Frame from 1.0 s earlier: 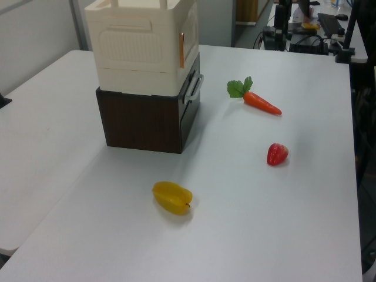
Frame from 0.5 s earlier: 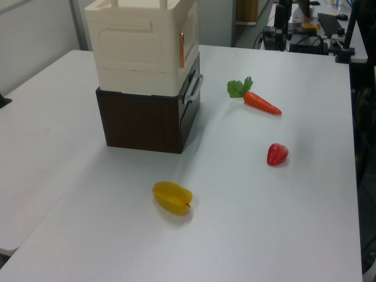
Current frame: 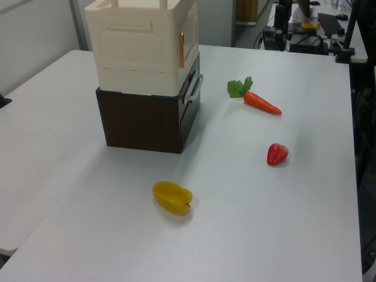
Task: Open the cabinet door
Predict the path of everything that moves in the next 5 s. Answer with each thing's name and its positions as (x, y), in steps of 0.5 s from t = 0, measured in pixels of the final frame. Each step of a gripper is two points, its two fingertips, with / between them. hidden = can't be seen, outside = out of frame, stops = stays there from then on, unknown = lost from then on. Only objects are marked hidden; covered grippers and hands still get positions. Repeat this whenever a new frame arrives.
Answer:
cream cabinet door with copper handle: (187, 36) (187, 36) (187, 36) (187, 36) (187, 36) (187, 36) (187, 36) (189, 37) (198, 37) (213, 35) (224, 32)
gripper: (284, 34)/(279, 42) (272, 38)/(267, 46) (235, 43)/(232, 51) (199, 46)/(195, 55) (187, 53)/(185, 58) (184, 53)/(182, 58) (183, 53)/(182, 56) (183, 53)/(182, 55) (204, 54)/(204, 56) (242, 61)/(243, 65) (272, 37)/(273, 46)

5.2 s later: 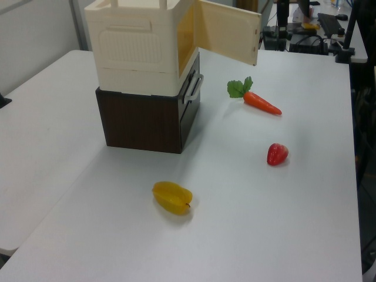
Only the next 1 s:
gripper: (284, 28)/(283, 38) (298, 29)/(293, 38) (296, 31)/(290, 41)

